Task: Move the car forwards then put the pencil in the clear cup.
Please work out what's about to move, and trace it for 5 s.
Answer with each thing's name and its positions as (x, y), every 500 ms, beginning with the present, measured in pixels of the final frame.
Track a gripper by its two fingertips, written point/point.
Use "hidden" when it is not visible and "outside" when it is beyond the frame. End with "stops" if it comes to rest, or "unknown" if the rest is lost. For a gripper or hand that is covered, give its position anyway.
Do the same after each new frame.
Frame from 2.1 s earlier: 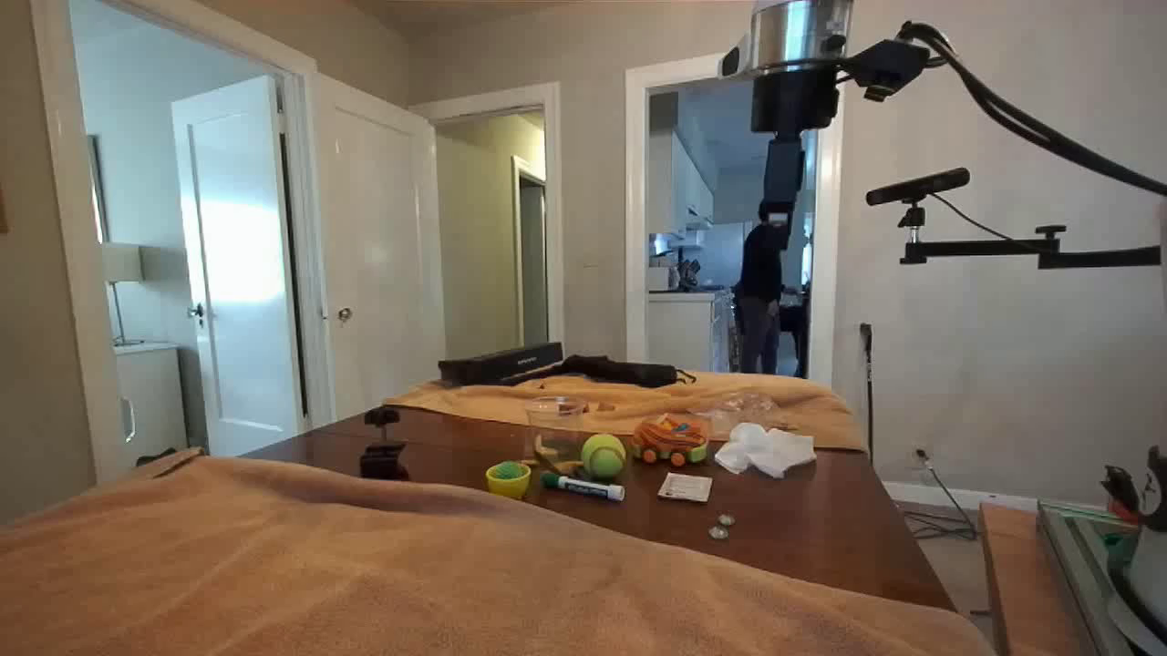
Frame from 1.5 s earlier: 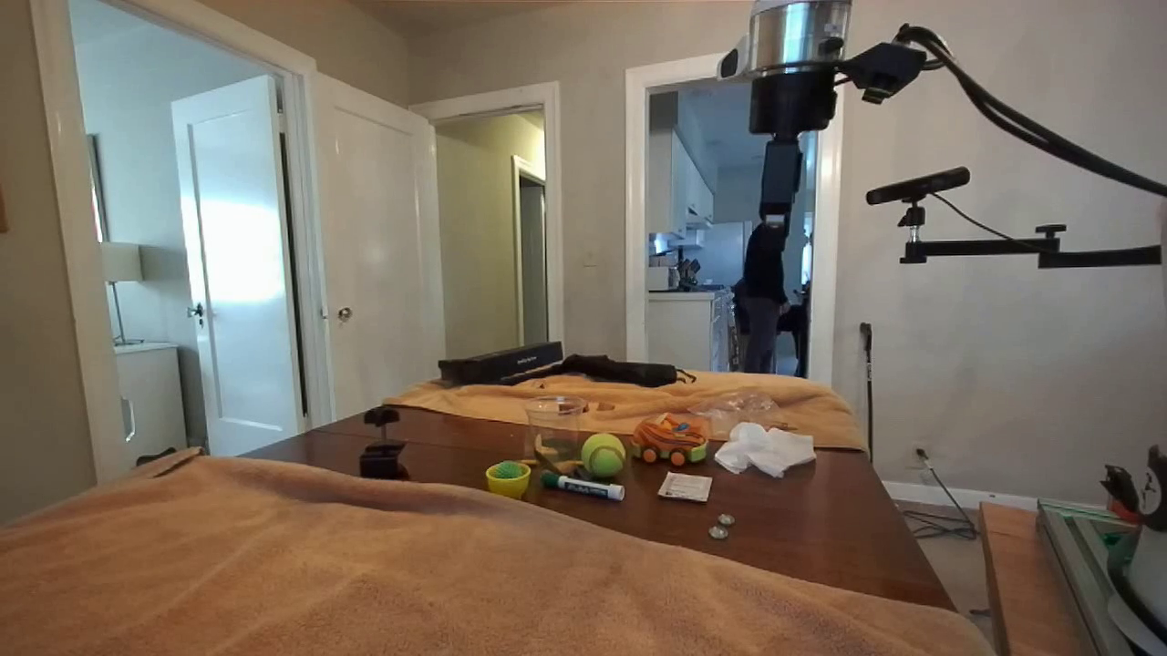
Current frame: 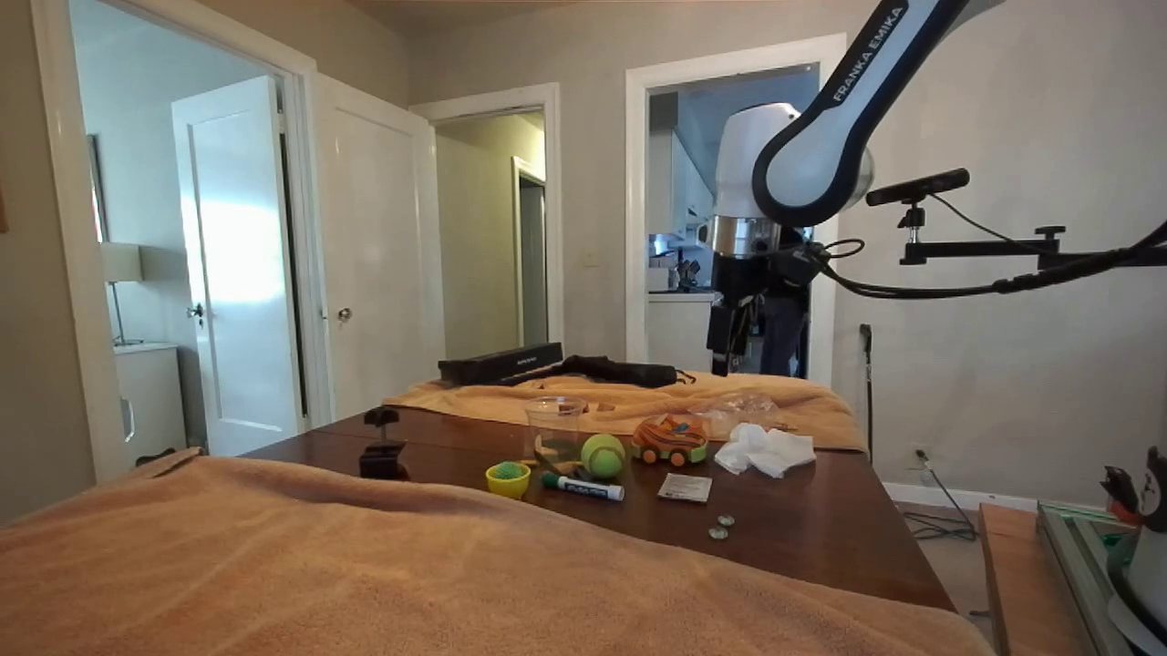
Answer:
orange toy car: (671, 439) (671, 439) (671, 439) (671, 439) (671, 439) (652, 436) (629, 433) (607, 430) (585, 428) (561, 428) (544, 427)
gripper: (737, 354)/(719, 373) (732, 388)/(725, 409) (727, 397)/(722, 419) (735, 402)/(729, 424) (726, 420)/(722, 430) (709, 435)/(709, 436) (681, 441)/(681, 441) (649, 430)/(649, 430) (623, 420)/(623, 420) (593, 426)/(592, 426) (574, 416)/(574, 417)

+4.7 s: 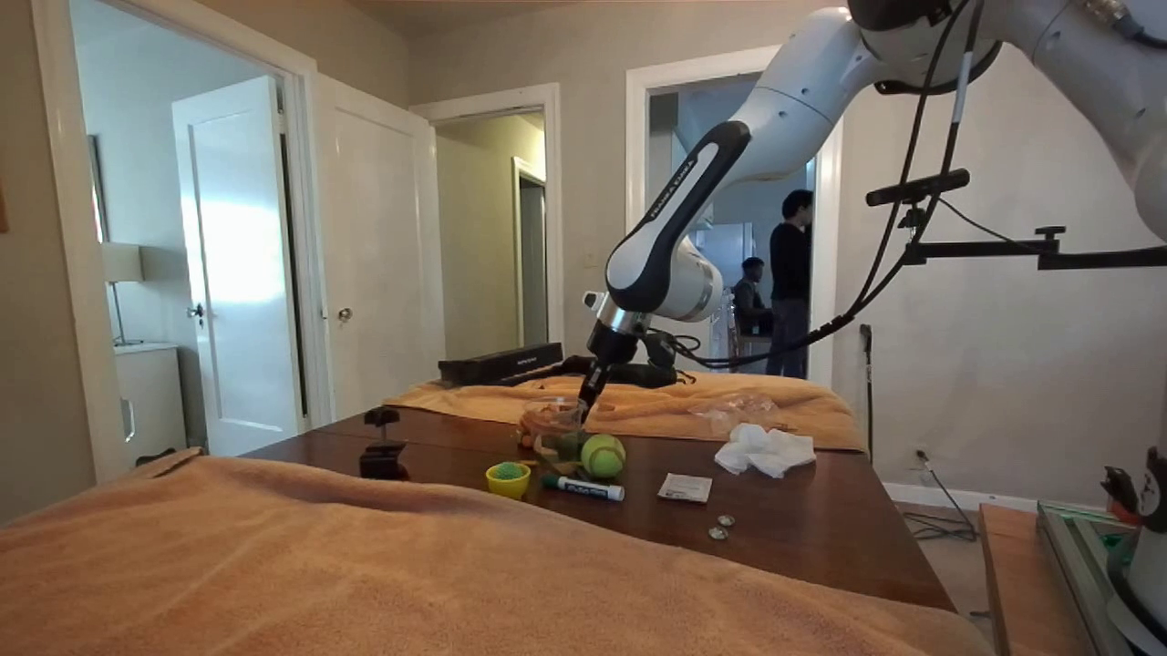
orange toy car: (551, 428) (539, 426) (531, 426) stops
gripper: (580, 421)/(580, 421) (569, 414)/(569, 414) (552, 410)/(552, 410) (581, 385)/(577, 397) (620, 391)/(613, 414) (623, 410)/(617, 433) (642, 405)/(636, 426) (655, 402)/(651, 423) (640, 419)/(639, 443) (623, 432)/(623, 457) (617, 436)/(617, 458)

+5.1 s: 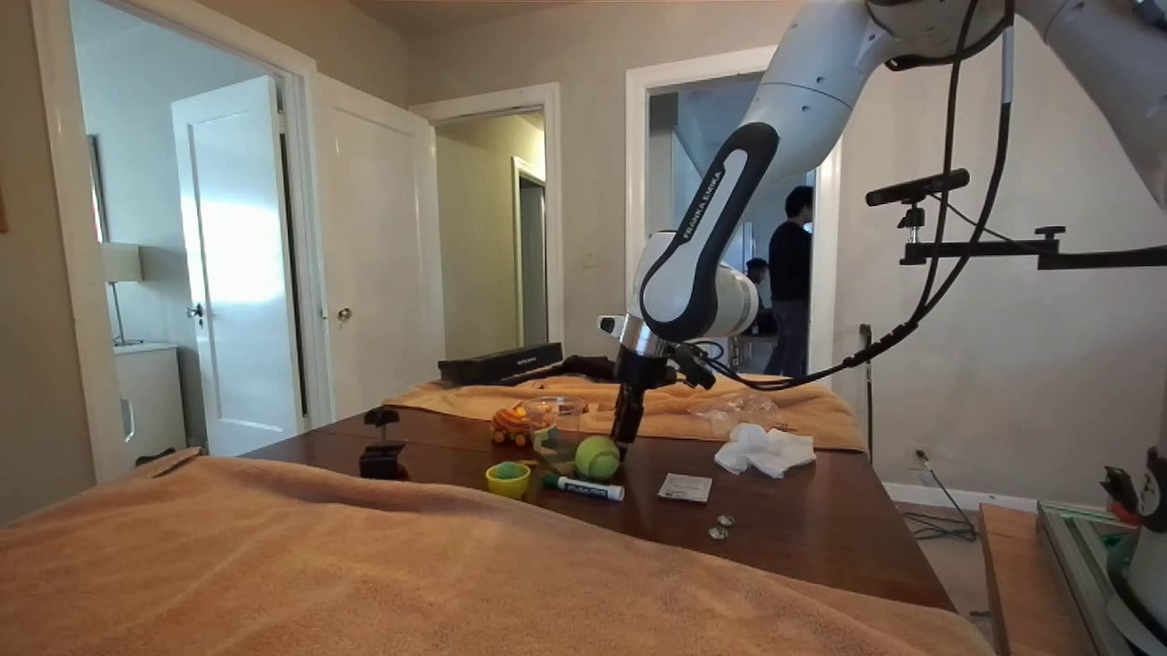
yellow pencil: (571, 459) (571, 459) (571, 459) (571, 459) (571, 459) (571, 459) (571, 459) (573, 453) (579, 440) (599, 401) (619, 363)
gripper: (616, 438)/(616, 458) (611, 450)/(611, 459) (608, 447)/(609, 459) (607, 445)/(608, 456) (600, 444)/(600, 455) (599, 453)/(599, 462) (605, 460)/(605, 464) (606, 461)/(606, 463) (619, 436)/(620, 438) (643, 405)/(643, 407) (667, 357)/(668, 360)

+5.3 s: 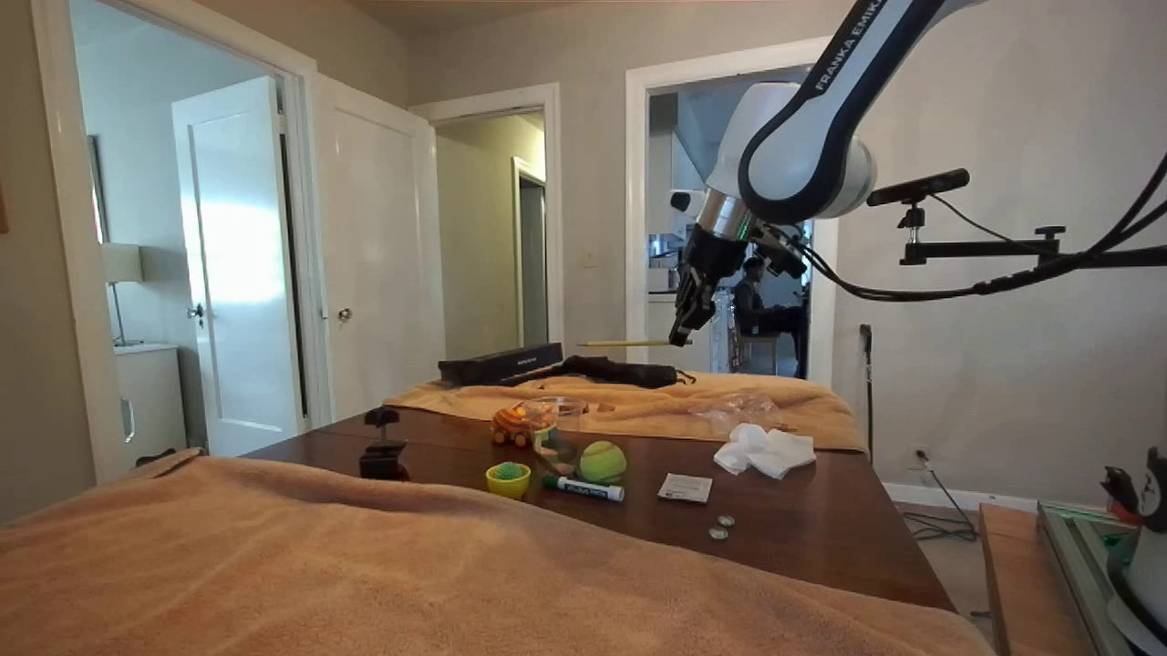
yellow pencil: (629, 343) (632, 337) (632, 341) (625, 356) (611, 375) (598, 375) (590, 382) (582, 394) (578, 407) stops
gripper: (674, 340)/(675, 343) (680, 325)/(682, 328) (676, 317)/(679, 319) (670, 333)/(673, 335) (648, 342)/(651, 345) (633, 334)/(637, 336) (625, 342)/(629, 344) (615, 353)/(619, 355) (606, 364)/(610, 366) (599, 364)/(603, 366) (587, 365)/(600, 371)

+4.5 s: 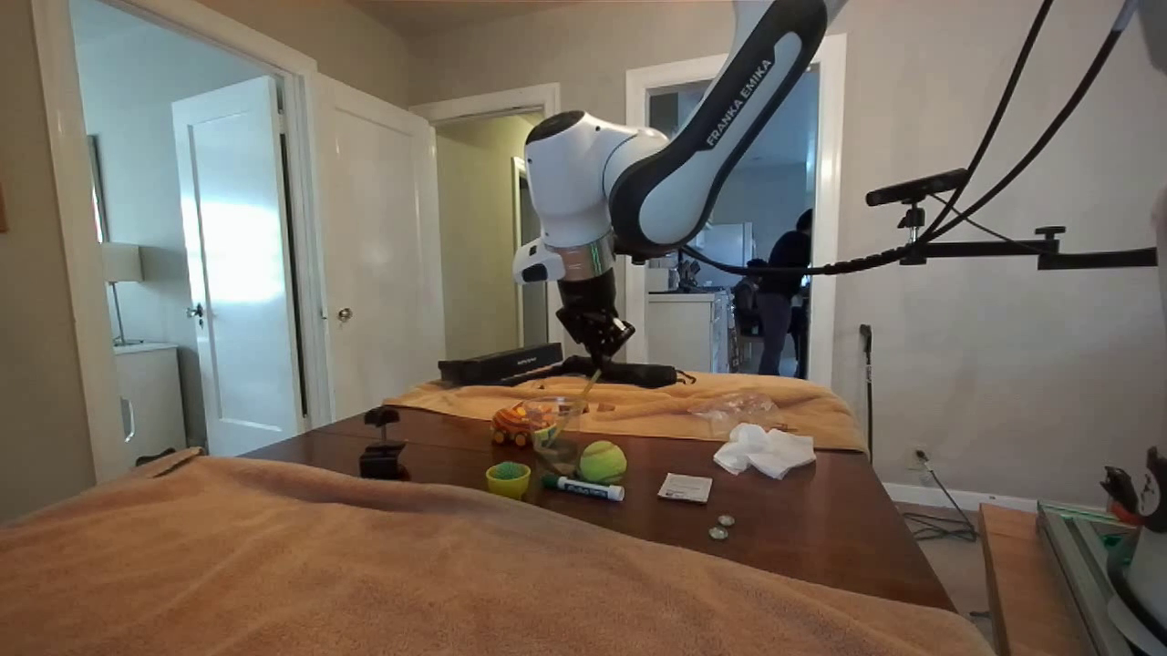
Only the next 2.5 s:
gripper: (599, 364)/(603, 366) (589, 365)/(600, 370) (570, 353)/(605, 368) (576, 314)/(613, 339) (632, 298)/(660, 321) (693, 300)/(718, 319)

